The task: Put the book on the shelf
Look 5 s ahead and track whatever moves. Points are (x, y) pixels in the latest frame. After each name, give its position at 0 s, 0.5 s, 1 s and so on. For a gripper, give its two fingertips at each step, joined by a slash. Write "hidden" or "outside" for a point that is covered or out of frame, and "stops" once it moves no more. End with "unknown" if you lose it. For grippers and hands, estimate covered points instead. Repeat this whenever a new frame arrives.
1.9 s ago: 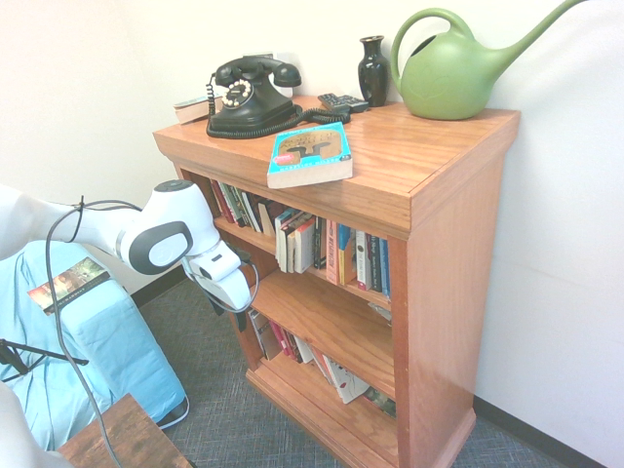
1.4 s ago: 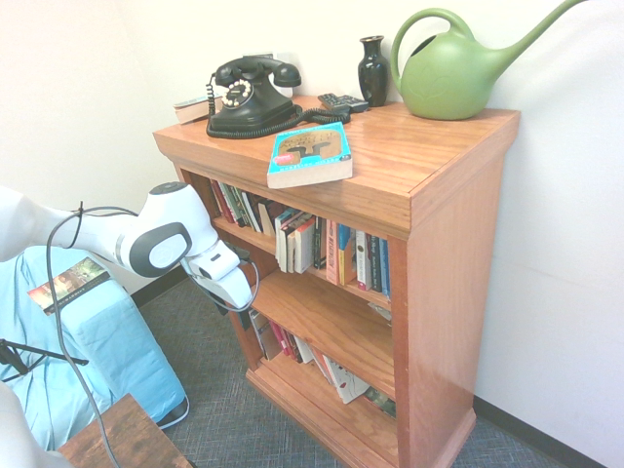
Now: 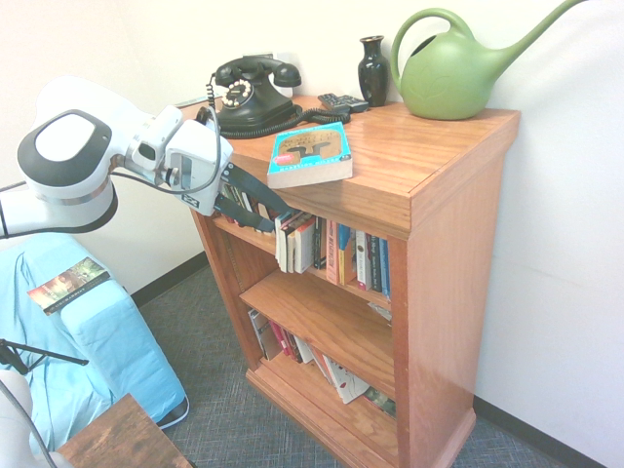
turquoise paperback book: (310, 155) (310, 155) (310, 155) (311, 155) (311, 155) (308, 149) (303, 135) (271, 145) (233, 183) (209, 233) (200, 256)
robot gripper: (290, 210)/(273, 228) (283, 174)/(273, 206) (291, 167)/(281, 197) (298, 160)/(289, 188) (306, 153)/(296, 179) (301, 157)/(294, 175) (293, 145)/(287, 161) (258, 158)/(253, 170) (216, 190)/(211, 198) (190, 219)/(184, 226) (186, 234)/(180, 238)

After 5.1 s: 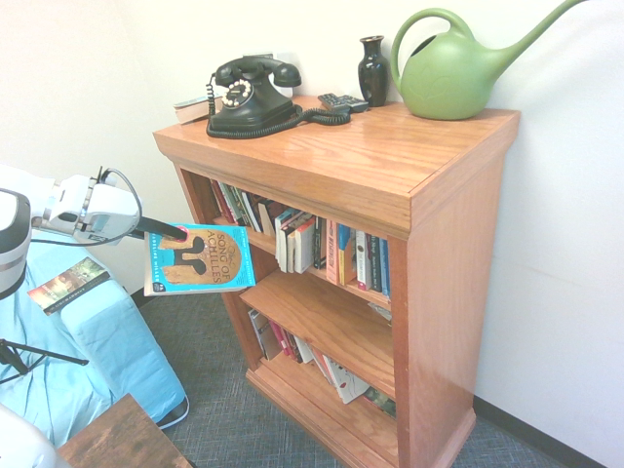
turquoise paperback book: (199, 259) (218, 252) (230, 237) (240, 231) (249, 228) (268, 230) (279, 230) stops
robot gripper: (186, 236)/(180, 239) (207, 230)/(200, 232) (216, 215)/(209, 217) (228, 210)/(221, 212) (241, 207)/(235, 208) (265, 210)/(258, 210) (277, 214)/(270, 213) (274, 206)/(267, 207) (275, 206)/(266, 205) (277, 206)/(264, 203) (276, 209)/(260, 204)

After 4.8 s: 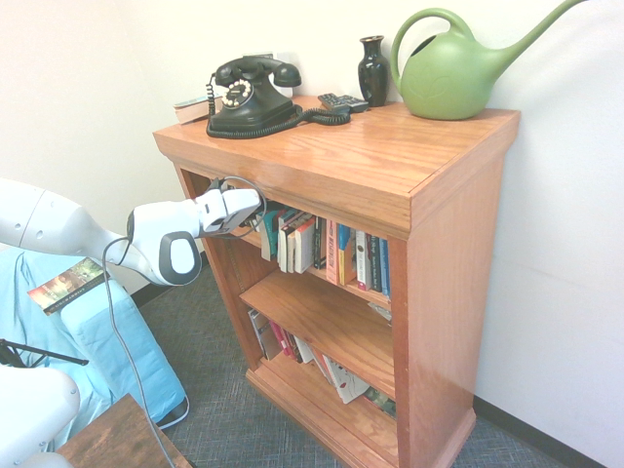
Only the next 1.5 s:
robot gripper: (278, 206)/(263, 202) (272, 214)/(256, 207) (267, 221)/(248, 213) (261, 229)/(241, 218)

